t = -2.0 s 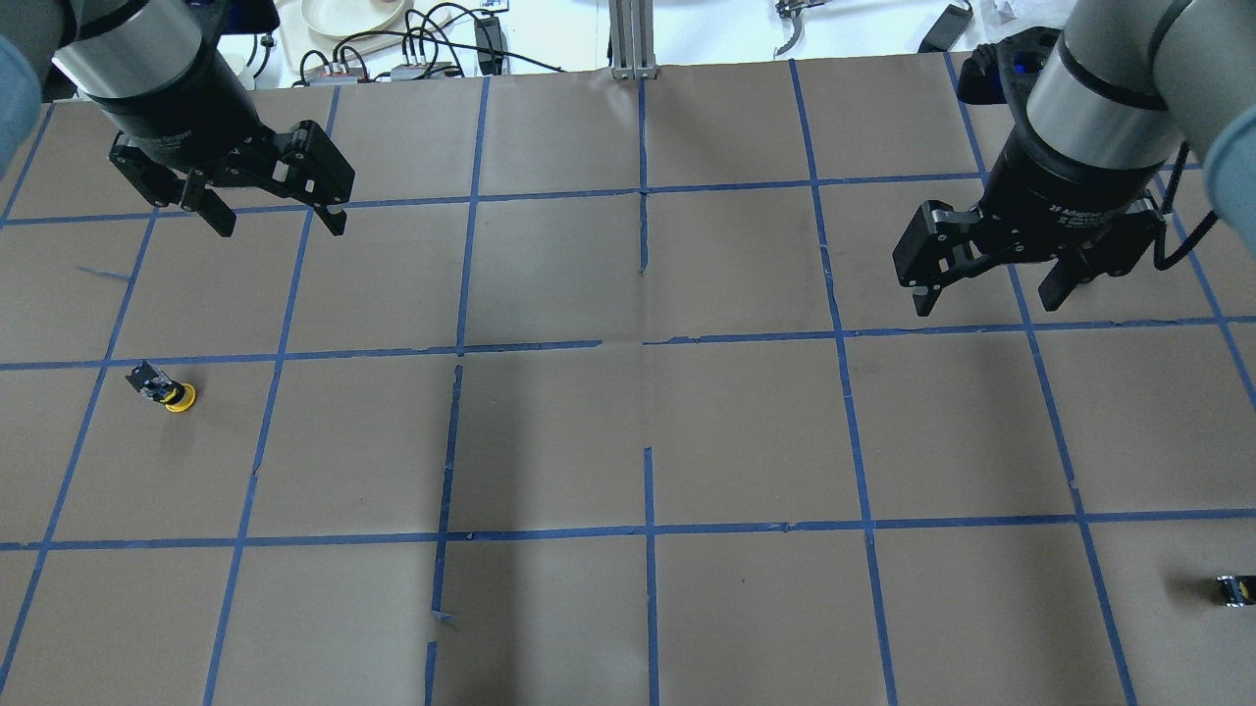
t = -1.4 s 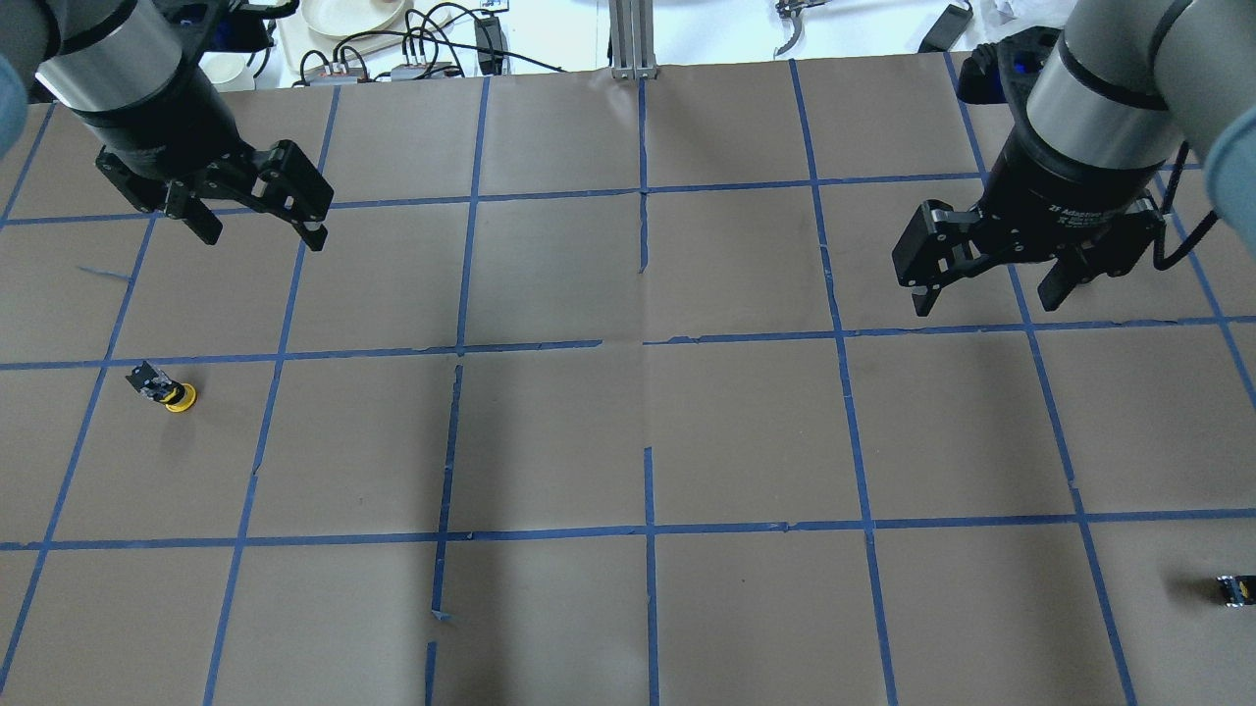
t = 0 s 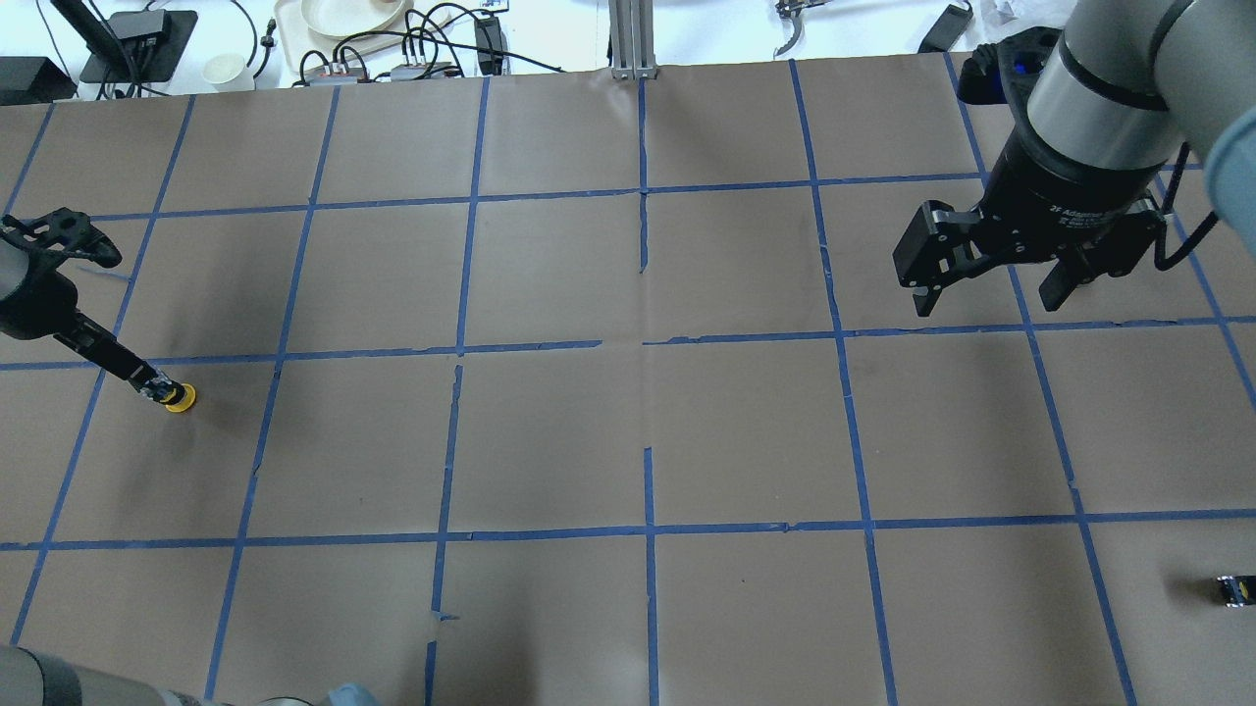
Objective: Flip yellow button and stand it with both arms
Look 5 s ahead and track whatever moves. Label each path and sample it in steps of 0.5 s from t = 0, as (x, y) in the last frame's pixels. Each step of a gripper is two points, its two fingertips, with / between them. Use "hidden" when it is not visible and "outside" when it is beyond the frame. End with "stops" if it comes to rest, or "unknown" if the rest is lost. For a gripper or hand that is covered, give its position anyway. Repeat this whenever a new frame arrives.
yellow push button: (163, 388) (163, 388) (166, 381) (169, 372) (233, 350) (340, 318) (424, 294) (585, 213) (628, 187) (651, 169) (667, 155)
robot's left gripper: (110, 343)/(156, 376) (134, 361)/(175, 396) (147, 368)/(183, 403) (158, 368)/(175, 385) (207, 342)/(224, 357) (343, 309)/(362, 314) (470, 268)/(487, 255) (587, 219)/(596, 189) (660, 186)/(660, 145) (668, 181)/(666, 139) (668, 178)/(666, 136)
robot's right gripper: (925, 307)/(1042, 302) (925, 307)/(1042, 302) (924, 307)/(1041, 302) (925, 306)/(1042, 303) (920, 310)/(1037, 309) (909, 316)/(1028, 321) (863, 258)/(966, 310) (854, 193)/(932, 277) (808, 111)/(858, 229) (768, 64)/(805, 205) (702, 79)/(740, 223)

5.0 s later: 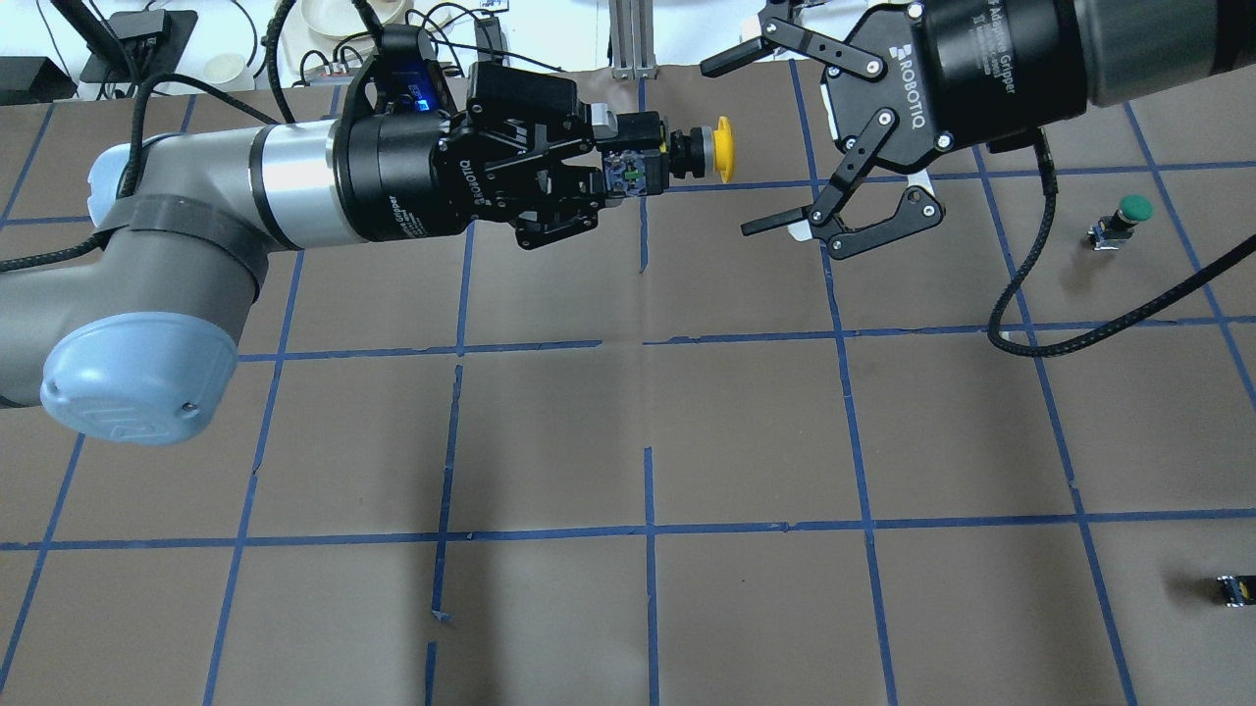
yellow push button: (667, 155) (667, 155) (669, 157) (672, 157) (675, 157) (721, 176) (854, 231) (949, 310) (1042, 355) (1109, 373) (1156, 375)
robot's left gripper: (668, 178)/(666, 136) (668, 177)/(666, 134) (668, 176)/(666, 134) (669, 178)/(667, 136) (657, 202)/(653, 114) (616, 198)/(623, 108) (513, 215)/(540, 145) (424, 225)/(484, 186) (288, 221)/(377, 220) (265, 220)/(359, 225) (269, 223)/(362, 227)
robot's right gripper: (702, 79)/(740, 223) (696, 95)/(731, 227) (690, 127)/(712, 210) (690, 139)/(707, 200) (696, 136)/(712, 197) (760, 162)/(780, 217) (873, 212)/(903, 253) (968, 292)/(1006, 306) (1050, 333)/(1082, 328) (1119, 366)/(1140, 345) (1168, 368)/(1178, 339)

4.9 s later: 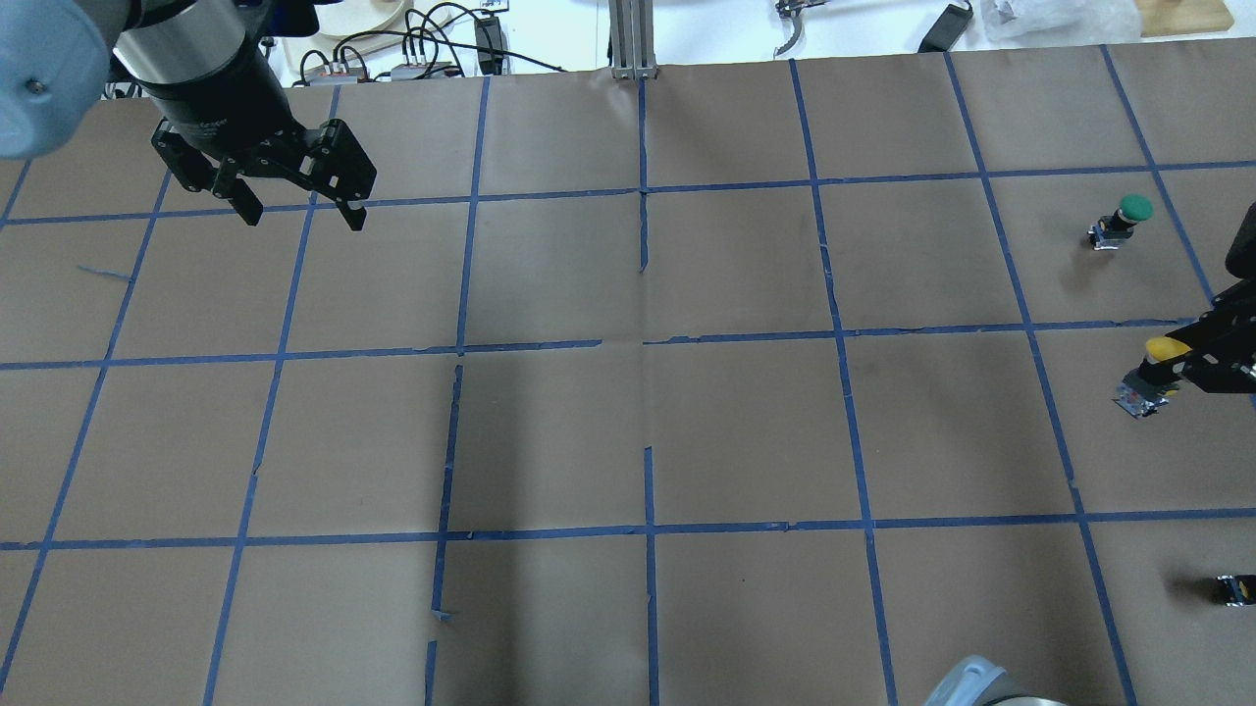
yellow push button: (1152, 377) (1167, 371) (1182, 372) (1193, 383) (1188, 380) (1180, 380) (1176, 388) stops
robot's right gripper: (1161, 372)/(1174, 344) (1175, 363)/(1180, 332) (1192, 373)/(1195, 342) (1211, 389)/(1212, 356) (1198, 379)/(1200, 347) (1199, 387)/(1200, 340) (1215, 396)/(1223, 323) (1225, 378)/(1251, 310) (1198, 363)/(1254, 313) (1099, 325)/(1193, 314) (970, 280)/(1085, 289)

